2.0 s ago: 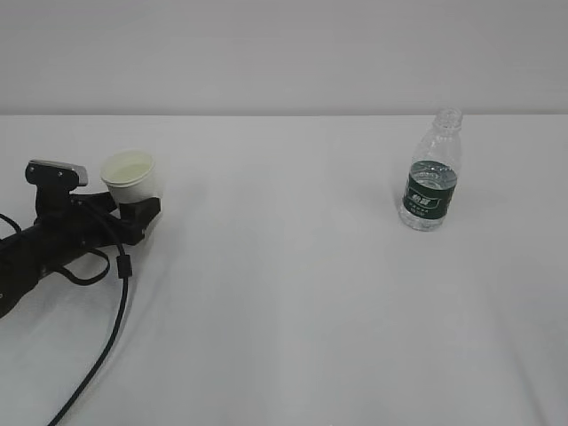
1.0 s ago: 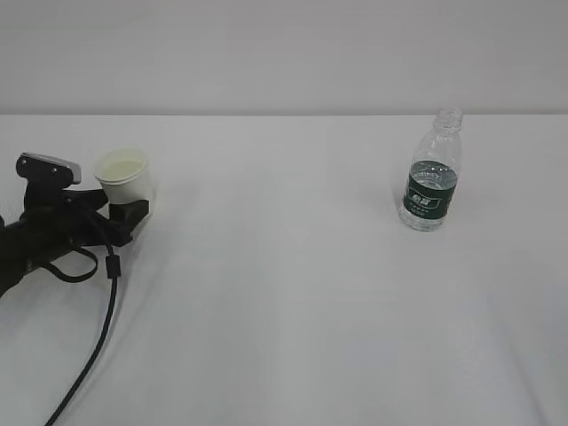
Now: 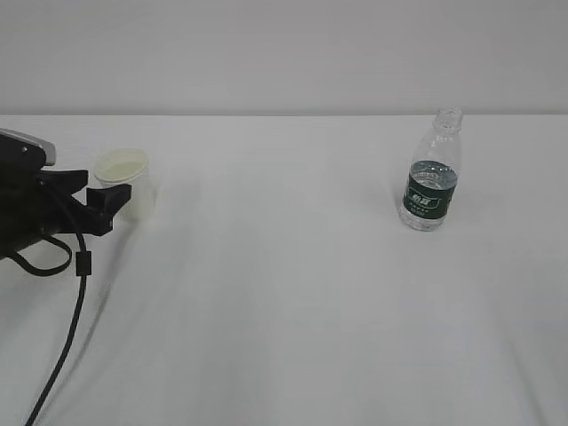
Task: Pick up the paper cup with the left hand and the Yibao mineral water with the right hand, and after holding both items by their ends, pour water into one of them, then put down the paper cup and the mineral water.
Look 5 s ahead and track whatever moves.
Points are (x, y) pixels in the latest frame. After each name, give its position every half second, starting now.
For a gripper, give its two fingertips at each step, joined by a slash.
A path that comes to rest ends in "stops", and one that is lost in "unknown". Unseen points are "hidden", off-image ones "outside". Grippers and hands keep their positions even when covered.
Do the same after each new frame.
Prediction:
robot's left gripper: (90, 178)/(125, 189) (74, 152)/(111, 164) (40, 103)/(83, 117) outside/(35, 66) outside outside outside outside outside outside outside

